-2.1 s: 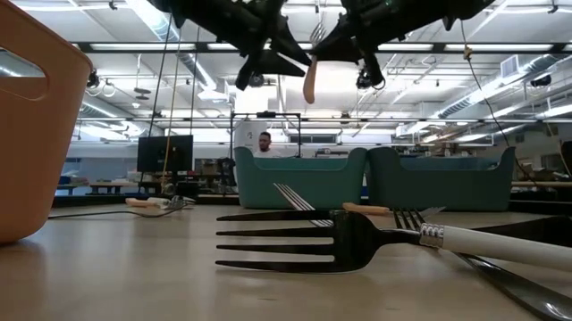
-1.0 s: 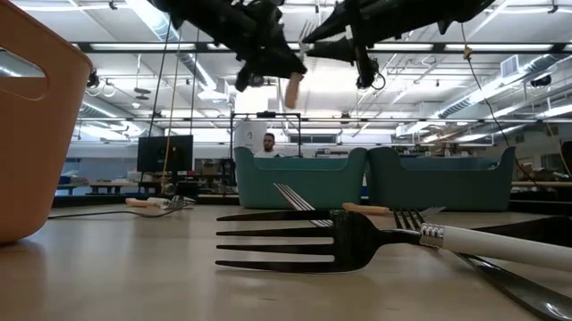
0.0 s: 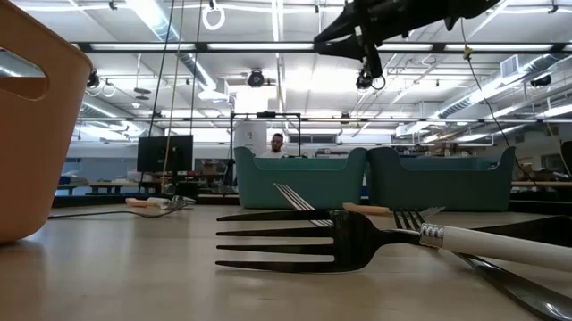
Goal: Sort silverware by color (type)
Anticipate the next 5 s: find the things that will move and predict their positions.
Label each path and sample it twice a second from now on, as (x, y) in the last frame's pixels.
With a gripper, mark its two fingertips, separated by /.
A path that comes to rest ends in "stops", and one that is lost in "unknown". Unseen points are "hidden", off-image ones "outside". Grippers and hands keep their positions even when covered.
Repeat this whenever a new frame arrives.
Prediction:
robot's left gripper: outside outside (106, 0)/outside (182, 77)/(181, 73) (187, 130)/(186, 129) (191, 161)/(190, 159) (190, 185)/(189, 183) (195, 183)/(193, 181) (203, 133)/(204, 130) (196, 125)/(197, 122) (196, 125)/(197, 122)
robot's right gripper: (315, 41)/(319, 51) (316, 44)/(319, 55) (317, 47)/(320, 58) (319, 54)/(323, 63) (326, 73)/(330, 80) (334, 86)/(339, 92) (335, 88)/(340, 94) (334, 87)/(339, 93) (327, 108)/(329, 115) (340, 150)/(340, 151) (341, 154)/(341, 154)

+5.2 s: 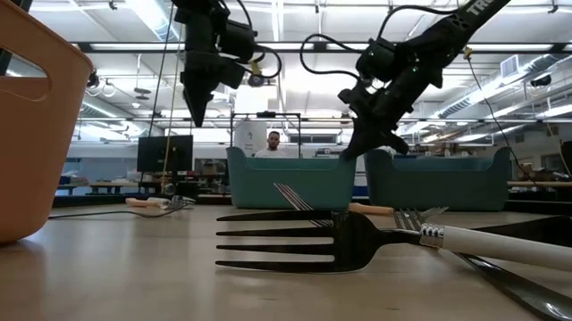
white-handled fork: (170, 202) (170, 202) (170, 202) (173, 202) (172, 202) (161, 193) (176, 153) (239, 129) hidden hidden hidden
peach-handled fork: (154, 204) (154, 204) (154, 204) (154, 204) (151, 204) (112, 207) (98, 208) stops
robot's left gripper: (199, 126)/(200, 122) (198, 131)/(198, 128) (185, 179)/(184, 178) (177, 194)/(175, 194) (181, 207)/(178, 207) (182, 195)/(182, 195) (193, 157)/(193, 157) (277, 79)/(277, 79) (289, 130)/(291, 129) (297, 103)/(300, 102) (270, 59)/(272, 56)
robot's right gripper: (345, 157)/(345, 157) (333, 113)/(333, 113) (334, 99)/(335, 100) (334, 99)/(335, 100) (334, 99)/(334, 100) (333, 96)/(333, 97) (332, 90)/(332, 91) (335, 89)/(335, 90) (335, 88)/(335, 89) (336, 89)/(337, 89) (344, 84)/(344, 84)

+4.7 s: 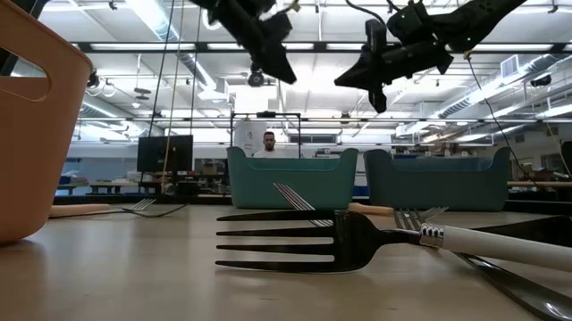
black fork: (393, 238) (393, 238) (393, 238) (393, 238) (393, 238) (393, 238) (393, 238) (399, 235) (417, 161) (431, 70) (405, 93)
white-handled fork: (433, 235) (433, 235) (433, 235) (433, 235) (433, 235) (433, 235) (433, 235) (414, 226) (397, 213) (421, 230) (425, 248)
robot's left gripper: (291, 82)/(294, 80) (262, 40)/(264, 37) (243, 21)/(244, 15) outside outside outside outside outside outside outside outside
robot's right gripper: (335, 80)/(335, 81) (370, 101)/(370, 101) (400, 102)/(400, 103) (441, 75)/(441, 76) (503, 88)/(490, 104) (532, 153)/(499, 166) (559, 223)/(519, 228) (548, 244)/(545, 244) outside outside (430, 112)/(430, 112)

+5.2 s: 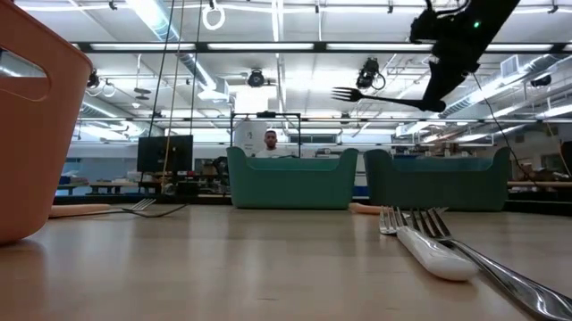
peach-handled fork: (97, 209) (97, 209) (97, 209) (97, 209) (97, 209) (97, 209) (97, 209) (98, 209) (100, 209) (104, 151) hidden
black fork: (389, 100) (418, 131) (431, 152) hidden hidden hidden hidden hidden hidden hidden hidden
robot's left gripper: (249, 2)/outside (246, 24)/(249, 21) (236, 36)/(239, 34) (235, 40)/(239, 38) (228, 88)/(234, 87) (186, 141)/(196, 141) (134, 178)/(147, 180) (95, 191)/(110, 194) (88, 216)/(99, 218) (118, 172)/(123, 172) (67, 37)/(66, 31)
robot's right gripper: (421, 110)/(422, 110) (441, 129)/(441, 129) (455, 159)/(456, 159) (440, 153)/(442, 149) (417, 135)/(419, 132) (424, 137)/(427, 134) (422, 138)/(424, 135) (415, 138)/(418, 136) (412, 138)/(415, 136) (411, 138)/(413, 135) (408, 134)/(412, 132)

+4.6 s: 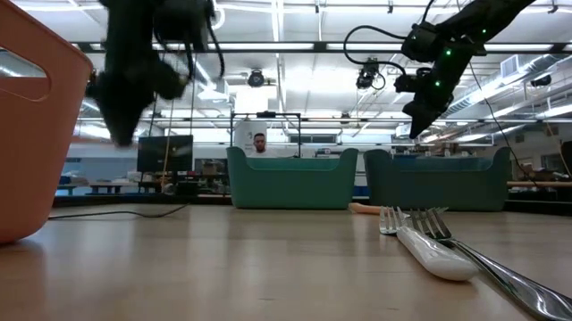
robot's left gripper: (122, 145)/(126, 145) (18, 23)/(14, 15) outside outside outside (34, 15)/outside (178, 26)/(176, 2) (208, 67)/(209, 53) (211, 72)/(212, 59) (211, 75)/(213, 63) (201, 85)/(203, 74)
robot's right gripper: (410, 138)/(413, 136) (407, 132)/(411, 130) (412, 136)/(416, 134) (434, 151)/(437, 150) (456, 127)/(457, 130) (532, 102)/(534, 109) outside outside outside outside outside

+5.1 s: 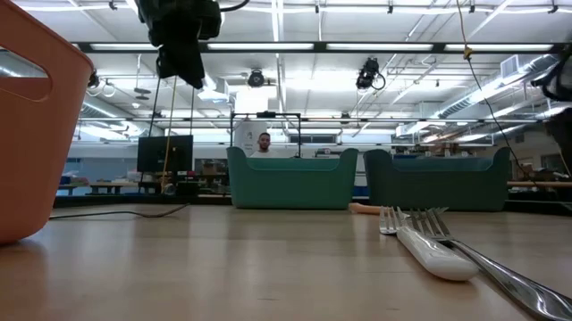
white-handled fork: hidden (520, 145) (356, 109) (327, 127) hidden hidden hidden hidden hidden hidden hidden
thin black cable: (119, 212) (119, 212) (119, 212) (119, 212) (119, 212) (119, 212) (119, 212) (119, 212) (119, 212) (119, 212) (126, 194)
robot's left gripper: (201, 86)/(203, 77) (212, 93)/(217, 85) (225, 91)/(231, 84) (224, 93)/(229, 87) (217, 98)/(223, 93) (209, 115)/(213, 110) (169, 142)/(173, 137) (114, 173)/(114, 168) (117, 189)/(118, 185) (114, 223)/(117, 223) (130, 196)/(130, 196)
robot's right gripper: outside (514, 147)/(514, 149) (331, 89)/(333, 91) (313, 121)/(314, 122) (307, 139)/(310, 140) (312, 107)/(317, 107) (332, 77)/(337, 78) (349, 72)/(354, 73) (353, 78)/(358, 79) stops

